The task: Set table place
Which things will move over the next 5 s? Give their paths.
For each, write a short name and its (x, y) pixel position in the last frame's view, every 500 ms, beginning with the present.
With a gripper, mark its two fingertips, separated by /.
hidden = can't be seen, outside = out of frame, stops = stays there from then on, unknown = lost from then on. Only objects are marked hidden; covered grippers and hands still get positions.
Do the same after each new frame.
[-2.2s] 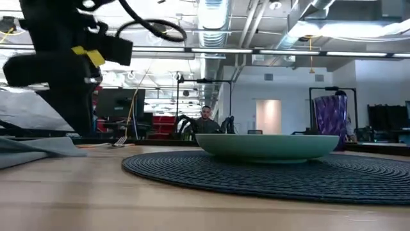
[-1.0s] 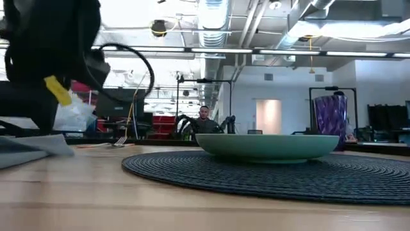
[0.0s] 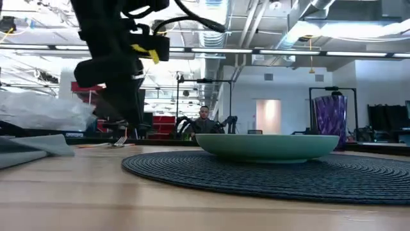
gray cloth napkin: (26, 150) (26, 150) (26, 150) (26, 150) (26, 150) (26, 150) (26, 150) (25, 150) (24, 149) (24, 137) (24, 142)
left gripper: (135, 128)/(138, 126) (99, 140)/(107, 135) (57, 153)/(70, 144) (50, 149)/(61, 142) (52, 141)/(60, 137) (46, 134)/(54, 131) (12, 135)/(28, 127) (0, 142)/(12, 137) (0, 138)/(3, 133) (0, 124)/(4, 122) outside

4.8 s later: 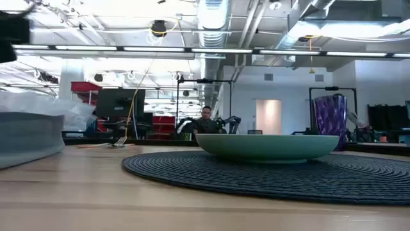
gray cloth napkin: (24, 138) (26, 148) stops
left gripper: outside outside outside (37, 127)/(41, 125) (46, 104)/(50, 102) (61, 65)/(65, 64) (70, 42)/(74, 41) outside (2, 103)/(5, 100) (31, 120)/(35, 118) (27, 141)/(32, 139)

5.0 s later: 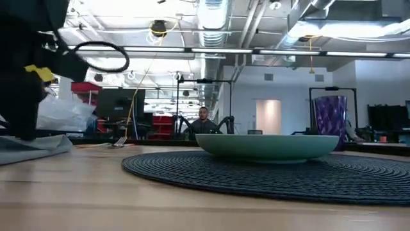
gray cloth napkin: (26, 148) (26, 150) (26, 150) (33, 151) (53, 153) (61, 153) stops
left gripper: (27, 141)/(32, 139) (57, 91)/(61, 89) (21, 118)/(23, 116) (7, 135)/(10, 133) (39, 137)/(45, 135) (88, 89)/(93, 87) (64, 83)/(69, 81) (63, 106)/(68, 104) (63, 126)/(69, 124) (61, 139)/(67, 136) (62, 139)/(68, 137)
right gripper: outside outside outside outside outside outside (225, 6)/(234, 27) (195, 64)/(211, 80) (173, 80)/(193, 88) (149, 98)/(167, 101) (127, 126)/(141, 127)

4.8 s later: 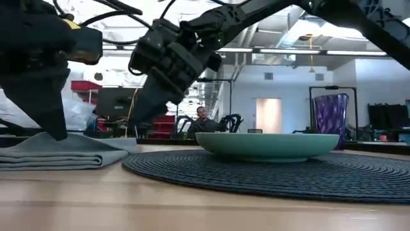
gray cloth napkin: (61, 153) (61, 153) (51, 152) (47, 152) (54, 153) (61, 155) (64, 155) stops
left gripper: (60, 141)/(65, 138) (67, 138)/(73, 135) (69, 137)/(76, 134) (72, 135)/(79, 133) (75, 145)/(83, 142) (78, 154)/(86, 151) (79, 158)/(88, 155) (79, 158)/(88, 155) (80, 158)/(88, 155) (81, 158)/(90, 155) (82, 158)/(92, 155)
right gripper: (128, 126)/(142, 126) (124, 125)/(140, 127) (119, 151)/(125, 152) (120, 152)/(125, 153) (137, 148)/(141, 148) (153, 144)/(157, 143) (148, 139)/(154, 138) (132, 137)/(141, 138) (131, 146)/(137, 147) (134, 127)/(139, 128) (137, 109)/(140, 110)

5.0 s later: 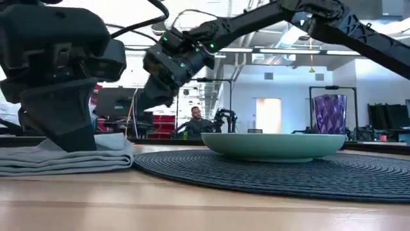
gray cloth napkin: (65, 157) (59, 151) (57, 148) (59, 149) (61, 149) (61, 149) (61, 149) (62, 149) (70, 150) (79, 151) (79, 151)
left gripper: (82, 158)/(92, 155) (76, 146)/(82, 143) (69, 135)/(76, 133) (64, 125)/(70, 123) (60, 110)/(67, 107) (68, 72)/(73, 70) (68, 95)/(72, 93) (66, 134)/(70, 132) (82, 140)/(87, 138) (110, 128)/(116, 127) (132, 103)/(136, 101)
right gripper: (137, 109)/(140, 110) (199, 47)/(211, 54) (228, 22)/(243, 32) (234, 21)/(249, 32) (244, 24)/(257, 35) (265, 38)/(279, 47) (279, 32)/(294, 42) (286, 18)/(301, 31) (287, 12)/(302, 26) (283, 14)/(298, 29) (265, 37)/(282, 50)

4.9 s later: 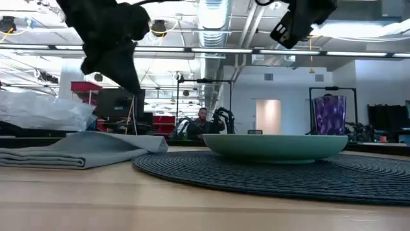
left gripper: (136, 96)/(140, 94) (114, 134)/(119, 132) (106, 156)/(112, 154) (119, 154)/(125, 151) (130, 152)/(136, 149) (136, 150)/(141, 148) (138, 149)/(144, 146) (139, 149)/(145, 145) (142, 147)/(147, 144) (144, 146)/(150, 143) (129, 137)/(134, 135)
right gripper: (271, 35)/(288, 48) (243, 45)/(258, 59) (216, 61)/(228, 71) (193, 87)/(197, 82) (173, 115)/(172, 102) (167, 145)/(171, 144) (157, 141)/(161, 141) (153, 139)/(158, 139) (154, 130)/(158, 130) (154, 120)/(159, 121) (161, 123)/(165, 123)

